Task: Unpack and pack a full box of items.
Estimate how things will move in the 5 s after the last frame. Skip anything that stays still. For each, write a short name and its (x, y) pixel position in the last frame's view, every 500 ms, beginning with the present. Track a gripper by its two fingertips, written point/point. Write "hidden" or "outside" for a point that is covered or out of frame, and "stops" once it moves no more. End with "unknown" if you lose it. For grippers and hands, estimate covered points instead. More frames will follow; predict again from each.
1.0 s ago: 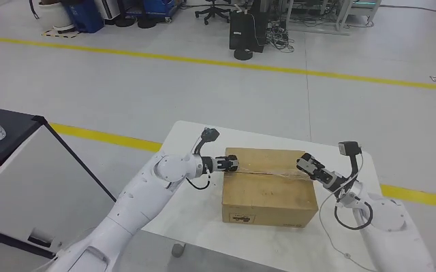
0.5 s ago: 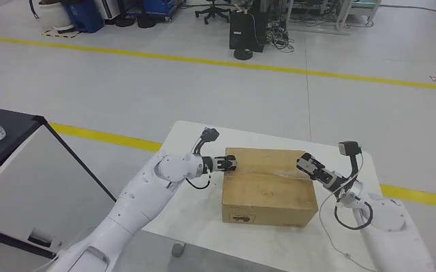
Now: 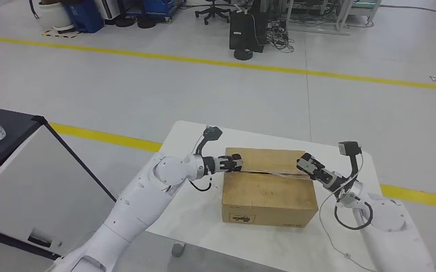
left gripper: (242, 163)/(239, 162) (238, 165)/(235, 165) (236, 165)/(233, 165) (236, 159)/(233, 158) (238, 154)/(231, 150) (241, 154)/(227, 147) (243, 155)/(223, 146) (244, 156)/(219, 146) stops
right gripper: (298, 160)/(300, 163) (297, 160)/(300, 163) (275, 160)/(288, 173) (274, 161)/(284, 172) (285, 153)/(291, 166) (271, 155)/(278, 169) (269, 155)/(277, 168) (269, 155)/(277, 169) (279, 161)/(284, 170) (305, 169)/(314, 152) (316, 177)/(328, 151)

